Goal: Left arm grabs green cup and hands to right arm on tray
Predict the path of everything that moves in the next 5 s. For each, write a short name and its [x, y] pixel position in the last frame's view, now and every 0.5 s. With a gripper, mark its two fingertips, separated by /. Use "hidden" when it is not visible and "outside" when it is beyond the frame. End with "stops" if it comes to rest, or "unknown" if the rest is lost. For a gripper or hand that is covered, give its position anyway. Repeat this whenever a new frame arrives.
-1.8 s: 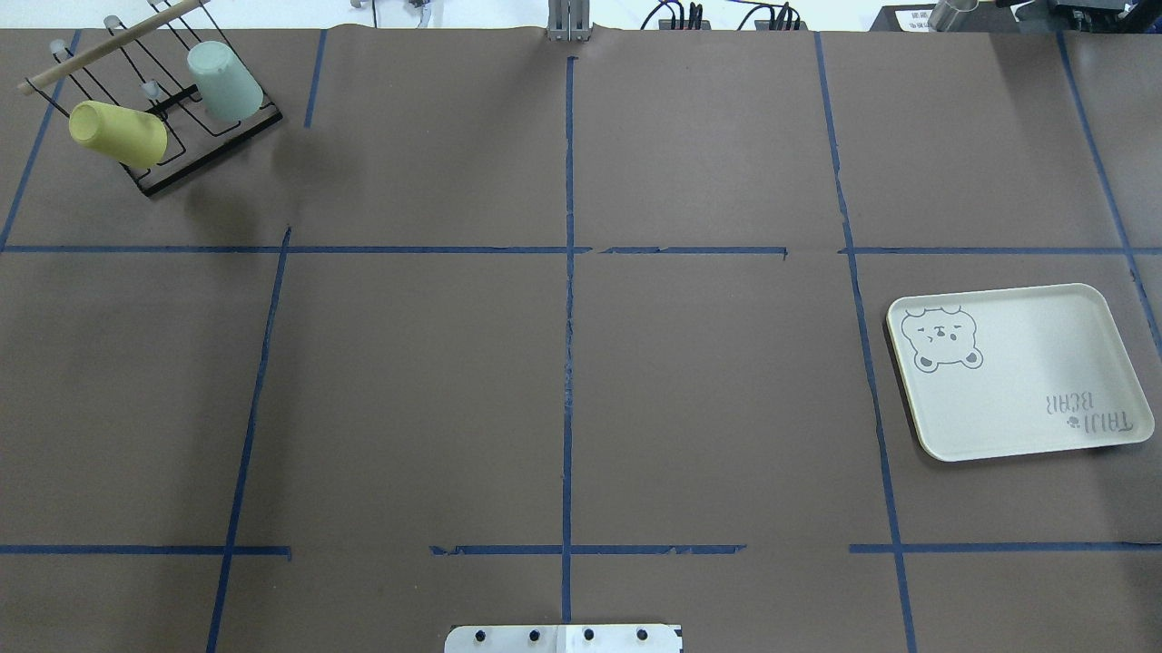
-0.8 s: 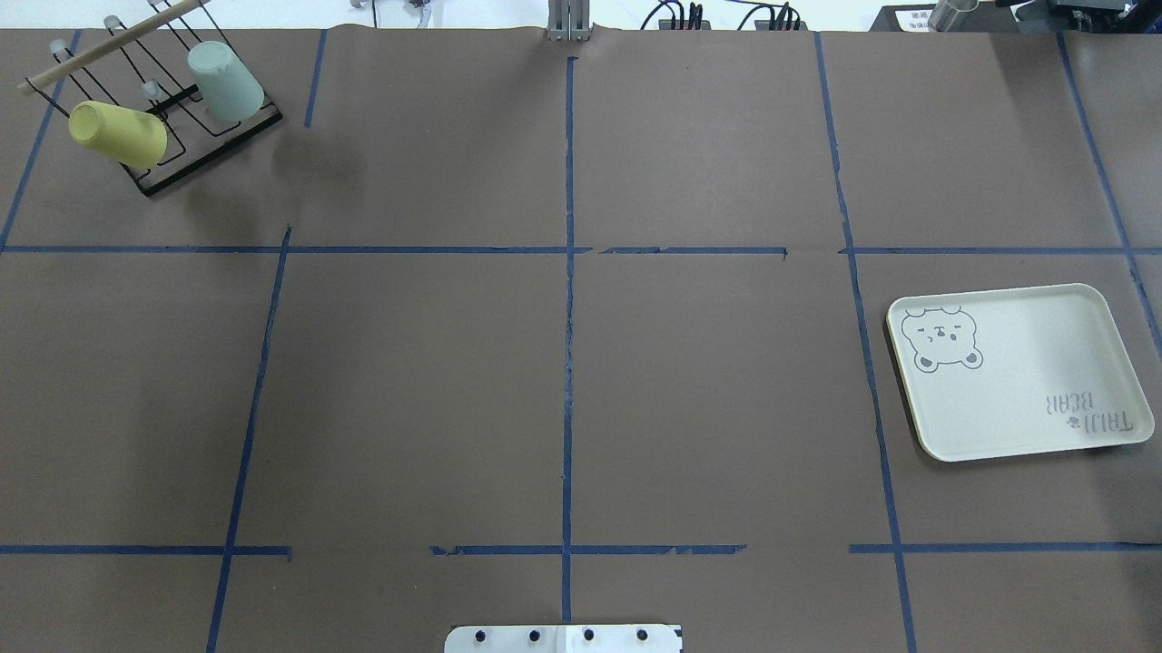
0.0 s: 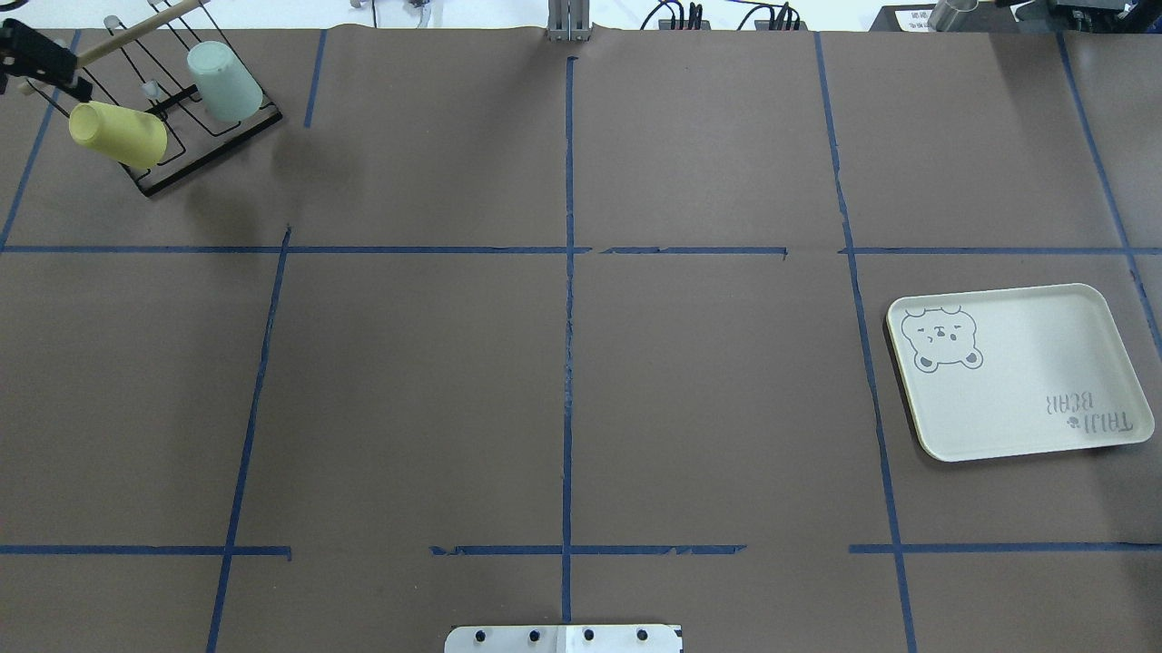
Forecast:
pale green cup: [225, 82] [225, 82] [225, 82] [225, 82] [225, 82] [200, 56] [175, 33] [204, 58] [280, 118] [346, 176] [416, 236]
robot's left gripper: [54, 77]/[131, 84] [137, 39]/[209, 44] [174, 42]/[243, 48] [191, 65]/[257, 71] [199, 73]/[253, 78] [185, 45]/[232, 47] [125, 7]/[176, 3] [177, 57]/[223, 42] [264, 129]/[300, 105] [330, 191]/[354, 157] [408, 252]/[425, 212]
robot's right gripper: outside outside outside outside outside outside outside outside [1116, 271]/outside [928, 270]/[967, 285] [791, 293]/[814, 317]

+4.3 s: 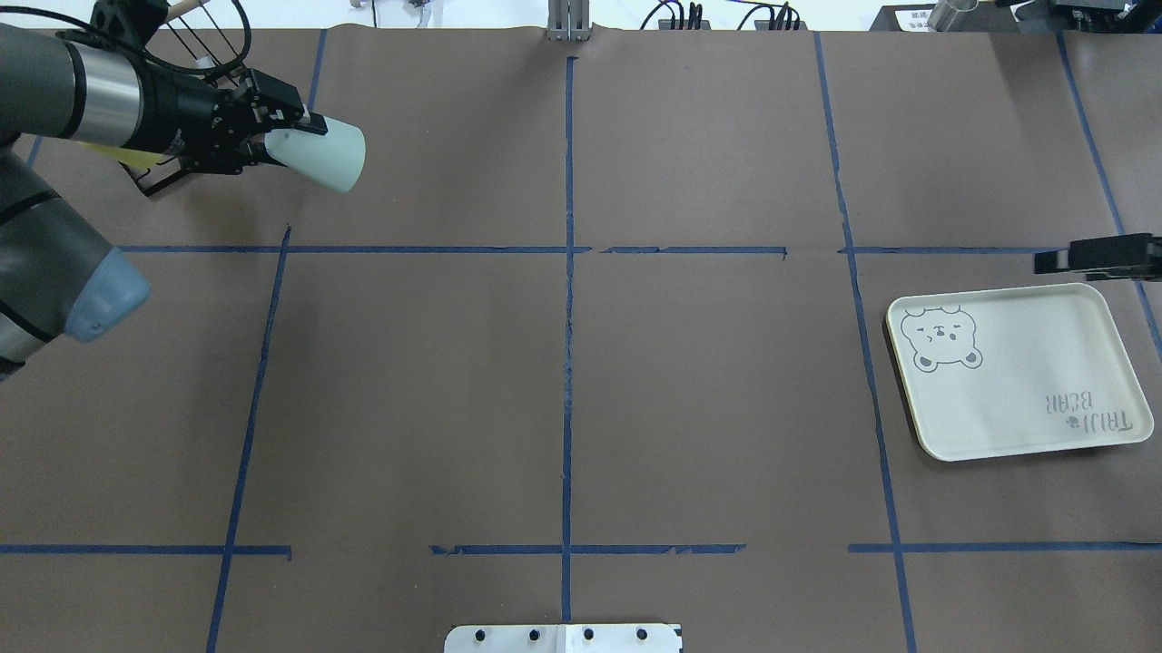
pale green cup: [318, 152] [388, 212] [456, 270] [490, 320] [508, 359] stops
robot's left gripper: [306, 169]/[335, 139] [379, 228]/[398, 190] [443, 287]/[455, 245] [484, 338]/[490, 298] [496, 375]/[501, 338] [503, 381]/[507, 343] [503, 381]/[508, 343] [503, 381]/[508, 343] [503, 381]/[508, 343] [503, 381]/[508, 341] [495, 374]/[501, 314]
robot's right gripper: [1001, 265]/[1047, 274] [839, 286]/[868, 307] [709, 310]/[728, 336] [609, 364]/[619, 389] [592, 351]/[601, 379] [560, 329]/[572, 361] [541, 330]/[554, 363] [528, 333]/[540, 357] [524, 339]/[530, 350] stops

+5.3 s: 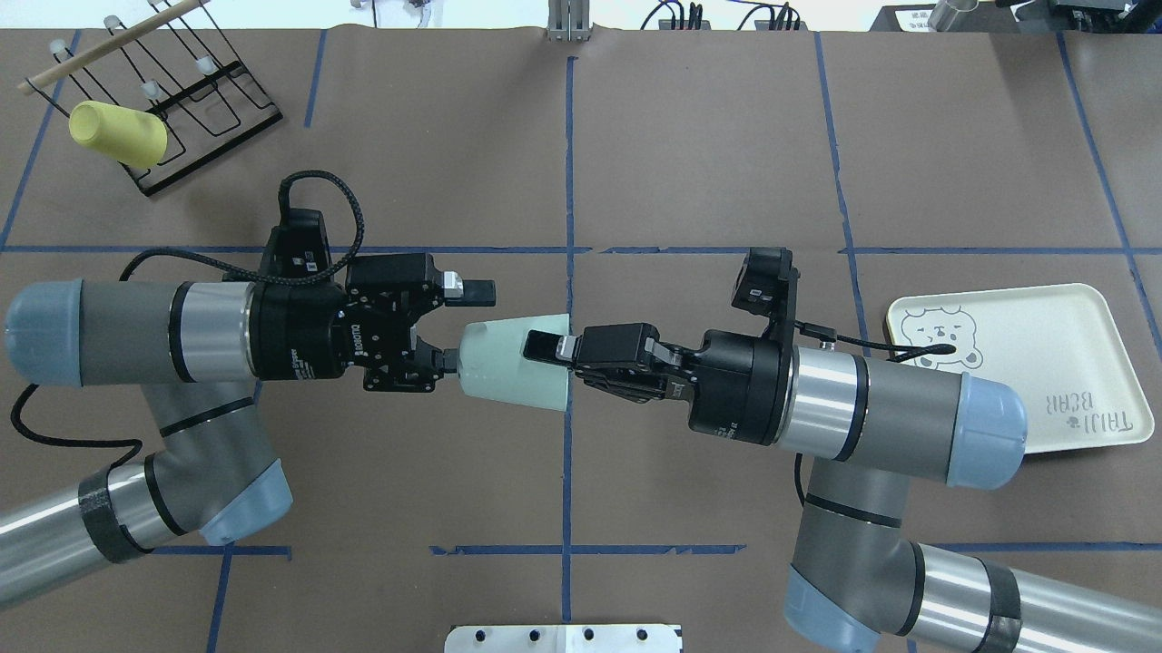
pale green cup: [516, 363] [540, 340] [624, 304] [769, 294] [929, 269] [1068, 253] [1121, 268] [1114, 281] [1093, 313] [1073, 335] [1055, 350]
robot's left gripper: [489, 328]/[495, 264] [467, 239]/[486, 174] [376, 219]/[426, 179] [226, 217]/[295, 215] outside/[60, 235] outside outside outside outside stops
robot's right gripper: [526, 344]/[527, 346] [540, 324]/[541, 326] [608, 289]/[610, 290] [737, 286]/[740, 286] [881, 267]/[884, 266] [1048, 252]/[1051, 251] [1095, 271]/[1099, 270] [1092, 276]/[1095, 276] [1060, 313]/[1063, 313] [1054, 338]/[1059, 337] [1032, 344]/[1084, 335]

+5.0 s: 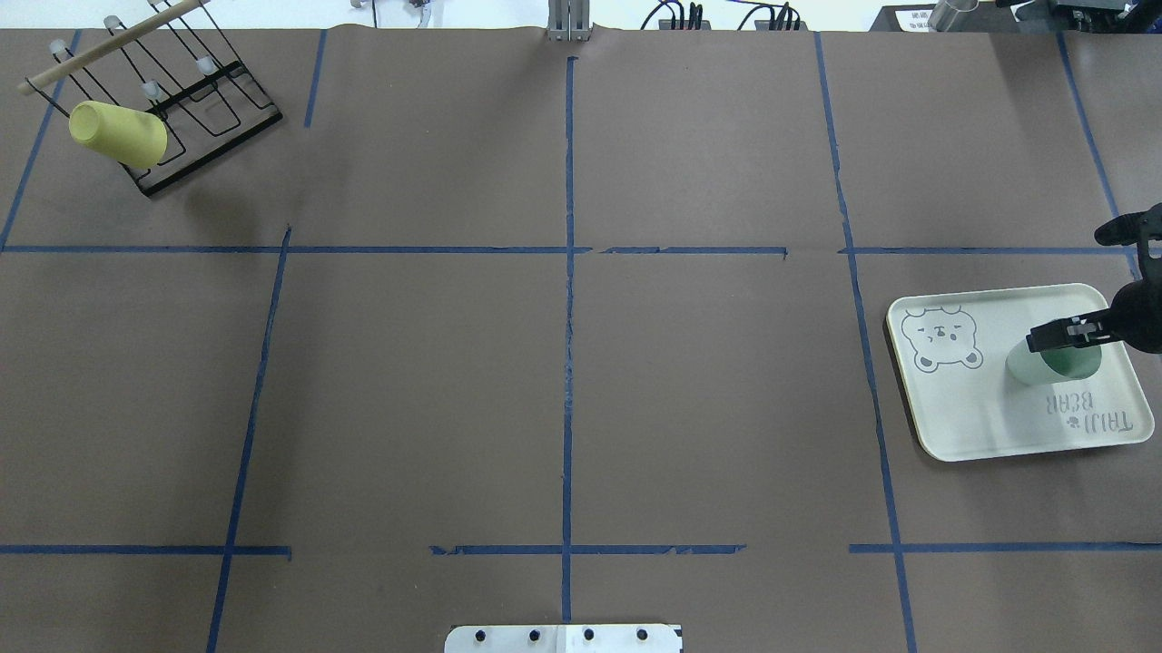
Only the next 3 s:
robot's right gripper: [1032, 344]/[1083, 335] [1055, 334]/[1125, 324] outside outside stops

